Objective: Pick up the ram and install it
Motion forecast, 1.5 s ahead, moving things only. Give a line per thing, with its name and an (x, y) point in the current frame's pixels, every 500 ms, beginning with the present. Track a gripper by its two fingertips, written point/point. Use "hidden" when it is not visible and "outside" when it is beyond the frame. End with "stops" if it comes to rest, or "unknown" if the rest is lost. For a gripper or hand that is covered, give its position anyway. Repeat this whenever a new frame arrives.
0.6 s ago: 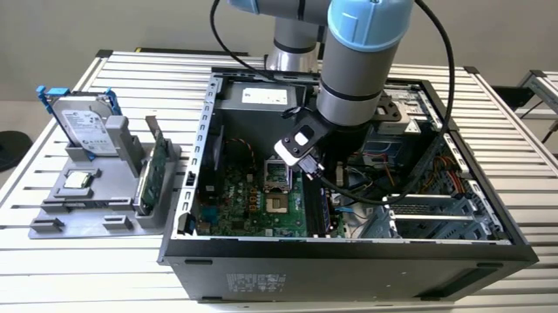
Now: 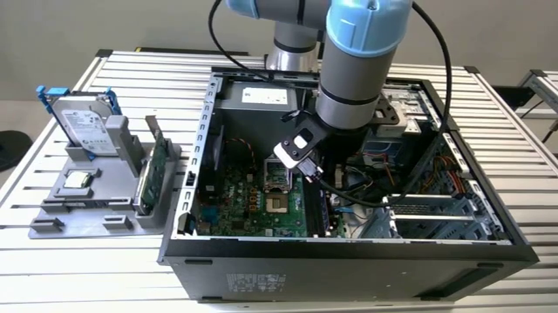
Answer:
gripper: (325, 187)/(325, 187) (325, 185)/(325, 185) (328, 178)/(328, 178) (330, 171)/(330, 171)

